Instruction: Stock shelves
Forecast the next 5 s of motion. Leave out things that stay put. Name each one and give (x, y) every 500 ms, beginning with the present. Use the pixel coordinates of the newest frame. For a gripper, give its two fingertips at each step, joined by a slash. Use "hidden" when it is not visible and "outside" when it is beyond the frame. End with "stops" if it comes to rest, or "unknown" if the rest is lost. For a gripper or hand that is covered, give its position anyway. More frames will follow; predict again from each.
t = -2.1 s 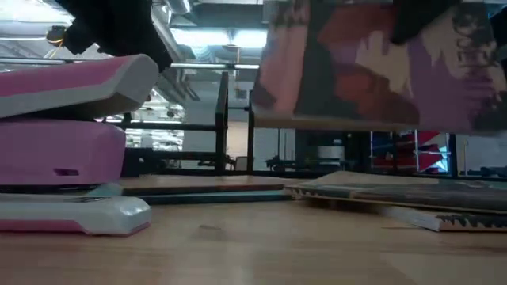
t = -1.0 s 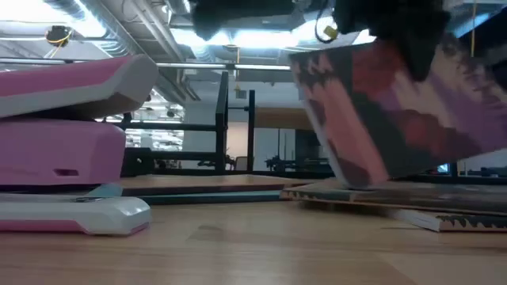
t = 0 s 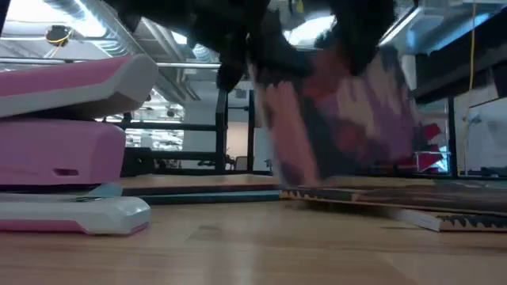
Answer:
pink and purple patterned notebook: (337, 116) (296, 43) hidden hidden hidden hidden (409, 128) (426, 159) (436, 171) (436, 181) (436, 187)
tan and dark green patterned notebook: (409, 194) (411, 192) (411, 192) (411, 192) (411, 192) (411, 192) (419, 194) (432, 196) stops
left gripper: (311, 71)/(293, 71) (265, 6)/(252, 6) outside outside outside outside outside outside (242, 74)/(228, 87) (212, 117)/(197, 122) (193, 164)/(157, 165)
right gripper: (356, 74)/(351, 65) outside outside outside outside outside (413, 108)/(385, 108) (431, 151)/(391, 142) (415, 140)/(372, 133) (366, 100)/(330, 100) (295, 89)/(267, 87)

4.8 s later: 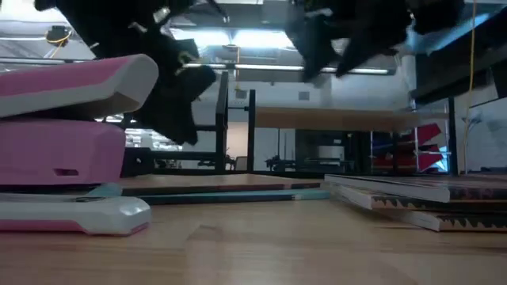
pink and purple patterned notebook: (436, 187) (430, 187) (414, 187) (404, 186) (406, 187) (408, 187) (430, 189) (442, 190) (435, 188) (427, 186) (428, 187)
pink and purple patterned notebook: (211, 184) (212, 184) (211, 184) (206, 184) (206, 184) (205, 184) (208, 184) (209, 184) (215, 183) (225, 172) (234, 149)
left gripper: (195, 142)/(179, 143) (195, 174)/(147, 177) (201, 172)/(145, 178) (201, 170)/(141, 178) (200, 174)/(137, 179) (198, 178)/(133, 180) (203, 165)/(124, 157) (203, 163)/(122, 150) (201, 173)/(130, 169) (205, 171)/(135, 176) (203, 147)/(144, 153)
right gripper: (337, 76)/(306, 81) (260, 132)/(237, 118) (236, 184)/(218, 153) (235, 181)/(216, 144) (237, 183)/(218, 143) (239, 185)/(221, 142) (256, 194)/(227, 155) (259, 199)/(230, 163) (246, 193)/(227, 155) (244, 179)/(232, 142) (256, 158)/(253, 132)

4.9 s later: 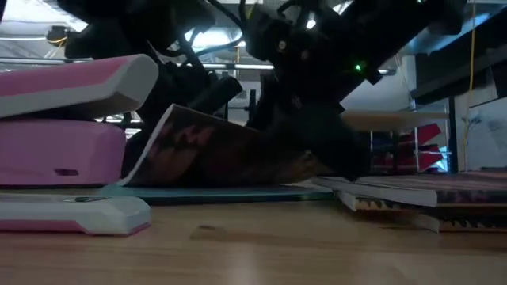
pink and purple patterned notebook: (230, 154) (253, 131) (265, 112) (275, 103) (285, 109) (246, 109) (195, 84) (165, 73) (165, 73) (166, 73) (171, 74)
left gripper: (204, 162)/(135, 170) (200, 87)/(181, 85) outside outside (252, 41)/(236, 48) (228, 32)/(211, 37) (194, 3)/(178, 3) outside outside outside outside
right gripper: (250, 166)/(246, 139) (283, 123)/(284, 107) (288, 98)/(294, 84) (292, 82)/(300, 69) (292, 81)/(301, 68) (332, 52)/(321, 47) (340, 87)/(337, 82) (315, 111)/(312, 103) (283, 135)/(278, 122) (254, 130)/(255, 127) (239, 117)/(250, 119)

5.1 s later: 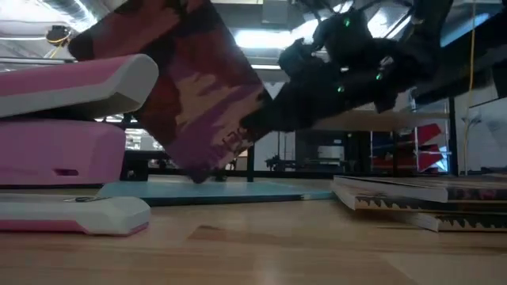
pink and purple patterned notebook: (173, 74) (234, 84) (229, 69) (228, 74) (230, 97) (243, 100) (258, 95) (257, 92) (245, 92) (248, 18) (261, 2)
left gripper: outside outside outside outside (245, 53)/(217, 64) (239, 60)/(223, 64) (236, 63)/(225, 63) (257, 51)/(246, 52) (258, 44)/(246, 46) outside outside
right gripper: (241, 123)/(252, 120) (292, 93)/(301, 85) (287, 78)/(297, 71) (286, 77)/(295, 70) (286, 84)/(295, 78) (287, 66)/(296, 58) (285, 44)/(294, 37) (282, 35)/(292, 28) (287, 28)/(294, 22) (337, 16)/(335, 9) outside

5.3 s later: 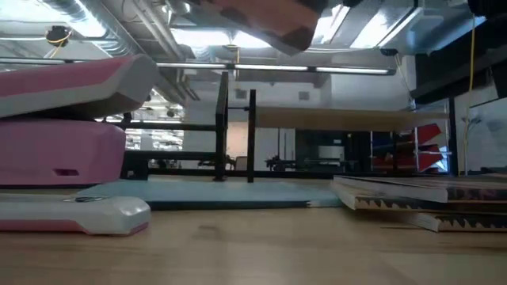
pink and purple patterned notebook: (269, 4) (255, 9) (321, 22) (406, 62) (445, 140) (433, 156) (425, 168) (420, 173) stops
left gripper: outside outside outside outside outside outside (223, 9)/(211, 11) (221, 66)/(206, 70) (191, 144)/(166, 150) (176, 175)/(139, 180) (181, 183)/(135, 184)
right gripper: outside outside outside (412, 32)/(396, 29) (439, 117)/(395, 112) (410, 134)/(376, 129) (381, 100)/(364, 108) outside (255, 112)/(237, 95) (247, 147)/(228, 125) (233, 206)/(212, 174)

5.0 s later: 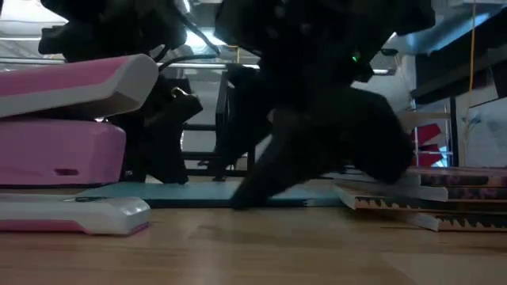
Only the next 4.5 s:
light blue notebook: (213, 195) (215, 189) (217, 183) (211, 170) (218, 156) (274, 91) (325, 38) (366, 24) (408, 3) (422, 2)
left gripper: (181, 183)/(135, 184) (177, 181)/(131, 186) (174, 179)/(127, 188) (168, 174)/(125, 188) (165, 160)/(127, 174) outside outside outside outside (380, 6)/(368, 3)
right gripper: (233, 206)/(212, 174) (234, 196)/(219, 158) (236, 185)/(226, 142) (219, 162)/(222, 128) (246, 162)/(240, 131) (292, 91)/(296, 72) (337, 36)/(344, 24) (368, 43)/(358, 21) outside outside

